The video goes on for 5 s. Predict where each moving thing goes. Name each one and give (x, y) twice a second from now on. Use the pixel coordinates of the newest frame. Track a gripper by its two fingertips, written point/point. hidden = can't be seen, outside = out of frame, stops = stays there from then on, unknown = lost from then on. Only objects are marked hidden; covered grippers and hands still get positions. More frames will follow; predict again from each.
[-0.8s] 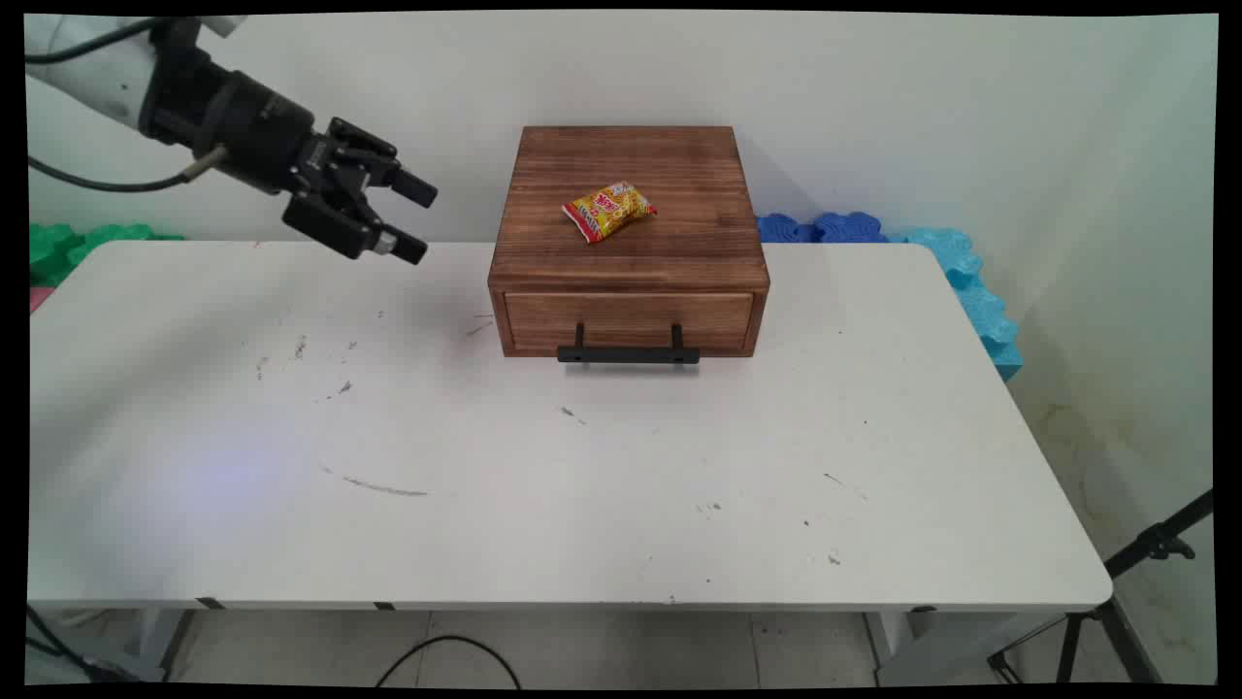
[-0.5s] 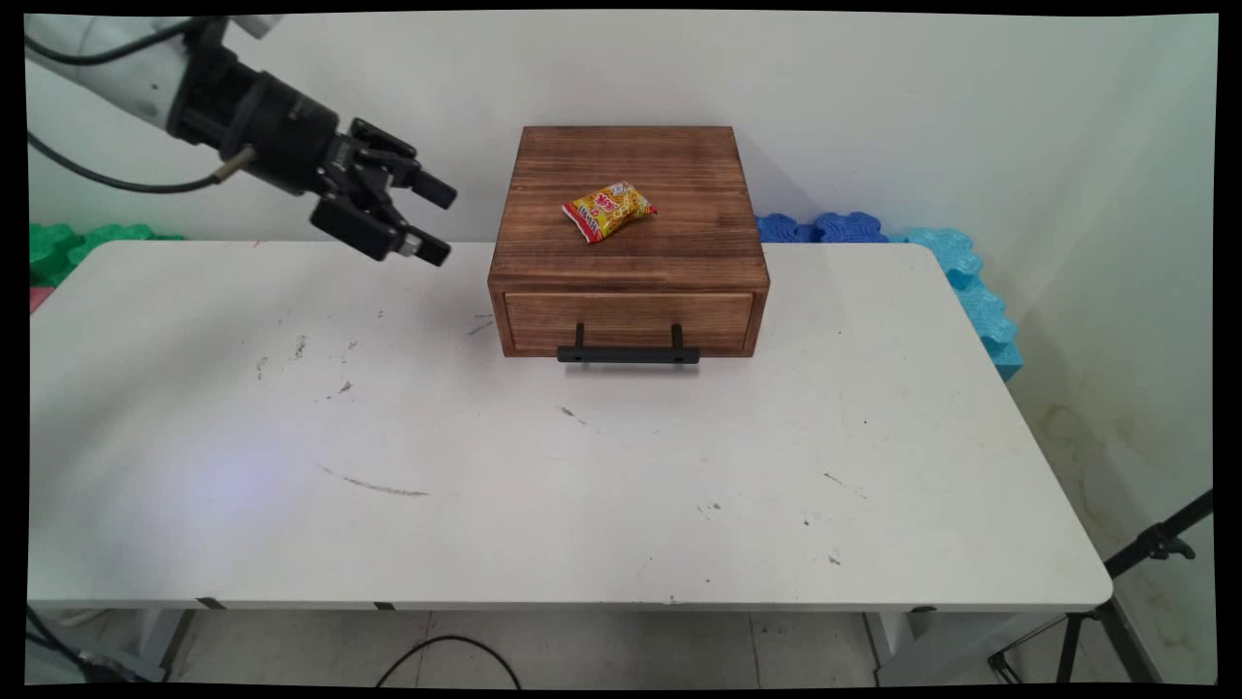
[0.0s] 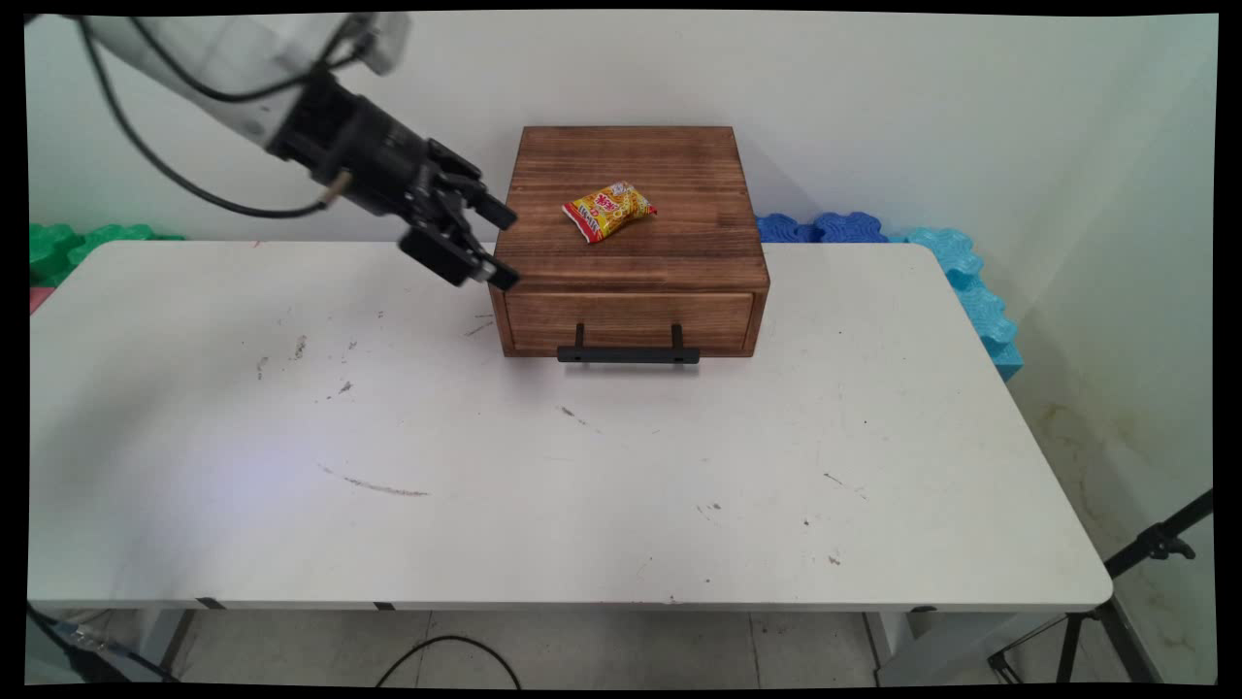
wooden drawer with black handle: (629, 266) (629, 266) (629, 266) (629, 266) (629, 266) (629, 267) (629, 273) (629, 294) (629, 317) (631, 339) (631, 357)
blue rectangular box: hidden hidden hidden hidden hidden hidden hidden hidden (637, 317) (637, 343) (637, 361)
orange triangular snack packet: hidden hidden hidden hidden hidden hidden hidden hidden (660, 285) (662, 310) (662, 324)
black robot gripper: (512, 219)/(512, 282) (555, 255)/(556, 317) (598, 291)/(600, 353) (621, 317)/(624, 380) (628, 336)/(632, 394) (633, 354)/(639, 410) (634, 365)/(640, 429) (634, 397)/(640, 464) (633, 431)/(639, 503) (626, 468)/(632, 544) (619, 493)/(625, 573)

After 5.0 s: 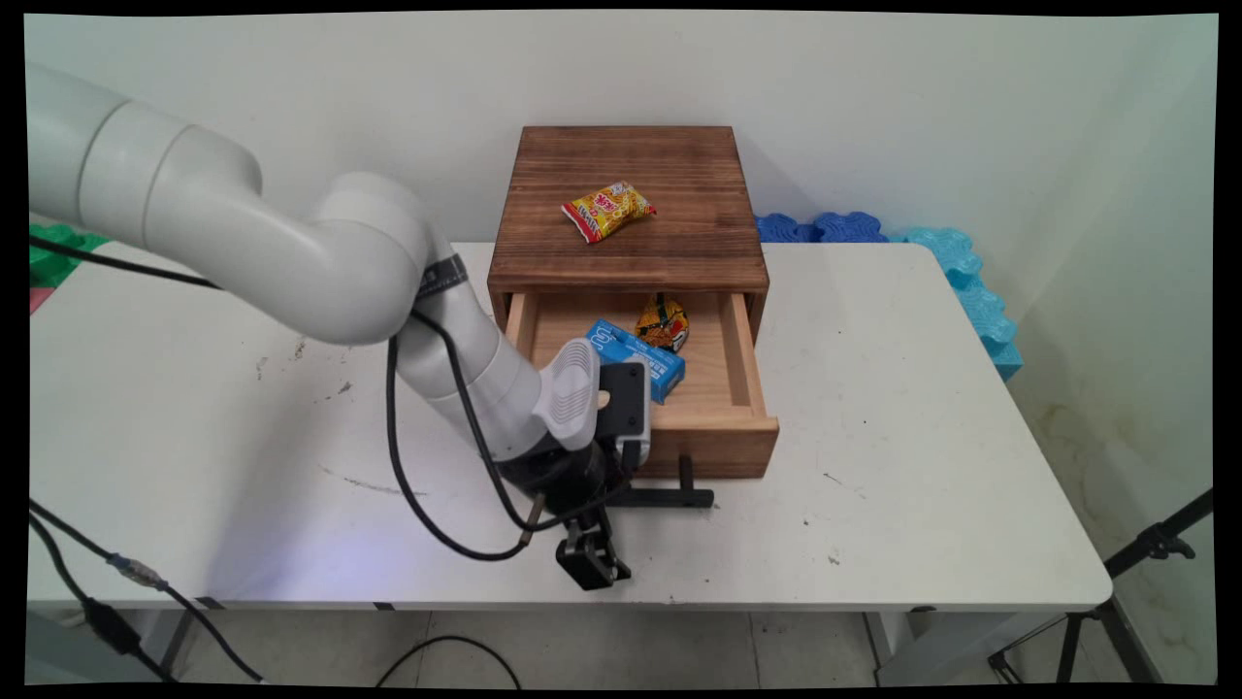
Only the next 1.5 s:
wooden drawer with black handle: (631, 357) (631, 376) (632, 395) (633, 408)
blue rectangular box: (637, 361) (634, 379) (632, 398) (631, 410)
orange triangular snack packet: (662, 324) (662, 340) (663, 356) (664, 367)
black robot gripper: (619, 493)/(625, 573) (615, 522)/(621, 606) (612, 550)/(618, 638) (609, 569)/(615, 660)

